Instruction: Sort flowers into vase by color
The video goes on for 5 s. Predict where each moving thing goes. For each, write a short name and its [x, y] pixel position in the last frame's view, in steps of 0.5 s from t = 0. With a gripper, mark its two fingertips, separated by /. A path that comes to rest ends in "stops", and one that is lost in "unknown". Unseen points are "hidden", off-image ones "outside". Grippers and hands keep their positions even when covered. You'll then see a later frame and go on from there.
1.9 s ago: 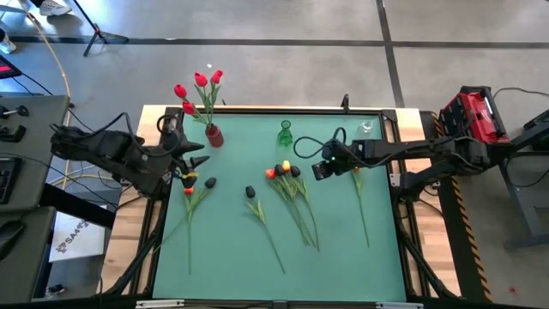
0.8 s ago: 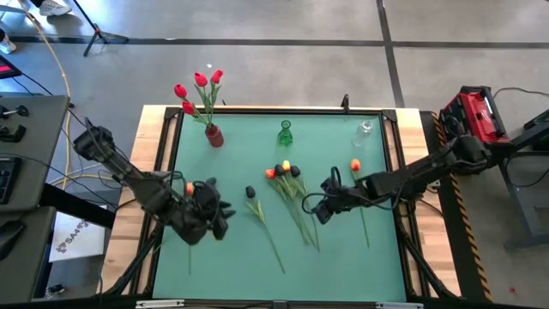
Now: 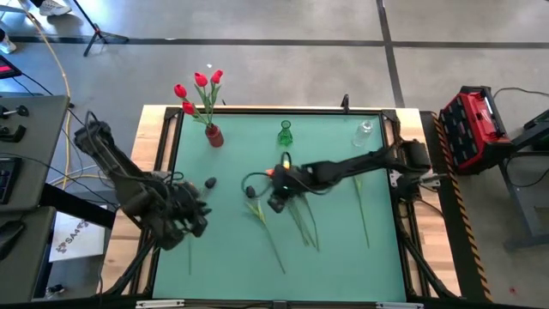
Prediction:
orange tulip: [360, 199] [360, 199] [360, 199] [360, 199] [360, 199] [360, 199] [367, 175] [376, 145] [385, 114] [394, 94] [390, 93]
robot's left gripper: [207, 203]/[210, 208] [194, 201]/[198, 205] [198, 200]/[202, 204] [206, 197]/[210, 200] [208, 195]/[213, 200] [208, 195]/[213, 200] [208, 195]/[214, 200] [208, 194]/[214, 199] [209, 190]/[215, 195] stops
robot's right gripper: [272, 197]/[276, 191] [271, 193]/[276, 188] [318, 188]/[324, 183] [347, 180]/[355, 179] [351, 172]/[358, 171] [353, 175]/[356, 174] [347, 173]/[347, 173] [352, 134]/[352, 134] [388, 94]/[388, 94] [409, 74]/[409, 74] [394, 64]/[394, 64]

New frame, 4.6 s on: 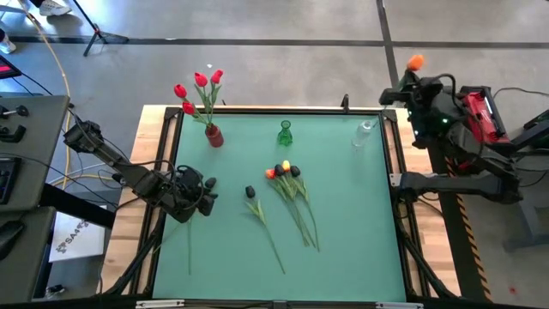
orange tulip: [396, 91] [388, 93] [380, 95] [377, 101] [376, 107] [374, 108] stops
robot's left gripper: [211, 190]/[217, 195] [212, 191]/[218, 195] [212, 190]/[218, 194] [212, 190]/[217, 194] [211, 191]/[217, 196] [212, 192]/[217, 196] [212, 193]/[218, 197] [216, 193]/[221, 198] [216, 201]/[221, 206] [187, 204]/[192, 205] [186, 198]/[192, 199]
robot's right gripper: [406, 71]/[406, 71] [393, 64]/[393, 64] [384, 77]/[384, 77] [374, 96]/[374, 96] [380, 95]/[384, 95] [375, 97]/[383, 97] [379, 100]/[390, 100] [371, 108]/[380, 108] [339, 141]/[347, 139] [314, 175]/[322, 171] [294, 190]/[301, 185]

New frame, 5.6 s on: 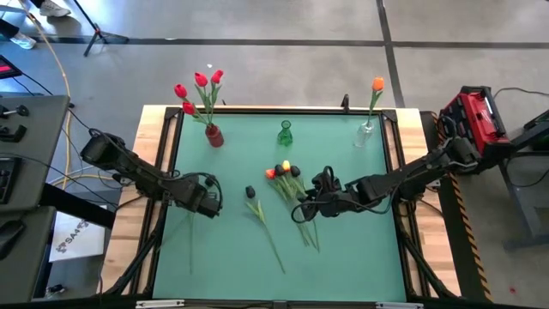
orange tulip: [190, 225] [208, 229] [209, 229] [210, 229] [211, 229] [212, 228] [216, 221] [233, 197] [251, 172] [256, 171] [260, 167]
black tulip: [187, 212] [209, 215] [210, 216] [210, 216] [211, 216] [216, 218] [229, 223] stops
robot's left gripper: [189, 200]/[195, 200] [209, 197]/[210, 197] [205, 196]/[208, 196] [202, 199]/[206, 198] [209, 199]/[210, 199] [211, 200]/[214, 201] [224, 196]/[224, 196] [244, 169]/[244, 169] [255, 159]/[255, 159] [262, 157]/[262, 157] [262, 152]/[262, 152]
robot's right gripper: [299, 198]/[305, 193] [302, 202]/[309, 196] [303, 200]/[309, 195] [303, 201]/[310, 195] [304, 200]/[311, 194] [304, 201]/[311, 195] [298, 205]/[304, 199] [278, 196]/[281, 190] [272, 189]/[272, 181] [256, 181]/[258, 172] [258, 170]/[258, 169]

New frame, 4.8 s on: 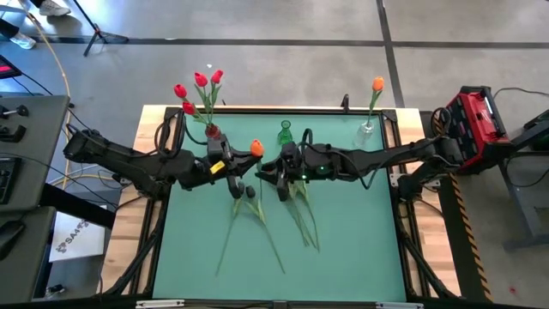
orange tulip: [259, 170] [262, 163] [327, 125] [378, 110] [393, 102] [392, 99] [383, 100] [379, 106] stops
robot's left gripper: [262, 155]/[262, 155] [261, 150]/[263, 154] [240, 139]/[243, 147] [235, 144]/[238, 152] [234, 145]/[237, 152] [233, 144]/[237, 151] [233, 143]/[236, 150] [230, 139]/[234, 146] [229, 149]/[233, 155] [226, 169]/[230, 175] [227, 196]/[231, 201]
robot's right gripper: [257, 173]/[259, 168] [261, 163]/[261, 162] [324, 127]/[324, 127] [376, 111]/[376, 111] [404, 99]/[404, 99] [392, 97]/[392, 97] [385, 98]/[385, 98] [375, 101]/[381, 102] [376, 101]/[383, 102] [351, 131]/[355, 129] [332, 174]/[336, 172]

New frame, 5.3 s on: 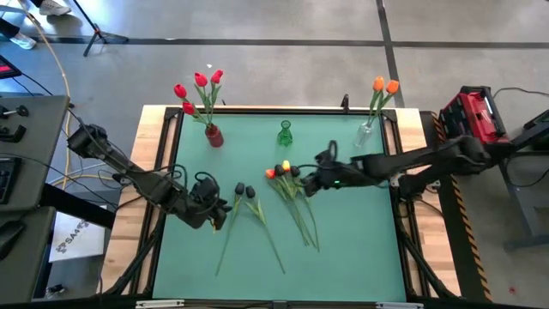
yellow tulip: [296, 200] [296, 200] [296, 200] [296, 200] [296, 199] [299, 193] [302, 168] [353, 134] [378, 111] [389, 101] [396, 95]
black tulip: [306, 204] [306, 204] [307, 204] [307, 203] [307, 203] [315, 196] stops
robot's right gripper: [302, 180]/[306, 178] [286, 179]/[289, 178] [286, 176]/[289, 174] [288, 177]/[291, 175] [285, 179]/[288, 177] [286, 174]/[286, 174] [293, 145]/[293, 145] [354, 113]/[354, 113] [382, 94]/[382, 94] [401, 84]/[401, 84] [417, 77]/[417, 77]

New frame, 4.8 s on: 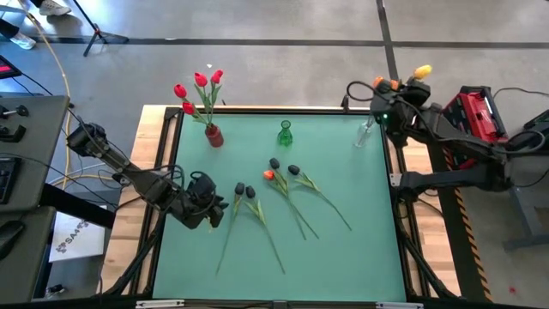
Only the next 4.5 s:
yellow tulip: [395, 96] [397, 93] [358, 102] [368, 90] [372, 95] [377, 103] [382, 98] [383, 96] [379, 101] [376, 108]
robot's left gripper: [223, 199]/[228, 204] [225, 194]/[229, 199] [227, 191]/[231, 196] [230, 189]/[235, 194] stops
robot's right gripper: [413, 78]/[413, 78] [414, 75]/[414, 75] [344, 86]/[344, 86] [364, 69]/[364, 69] [366, 74]/[366, 74] [375, 91]/[375, 91] [386, 81]/[386, 81] [391, 75]/[391, 75] [380, 86]/[381, 86] [376, 93]/[384, 90]

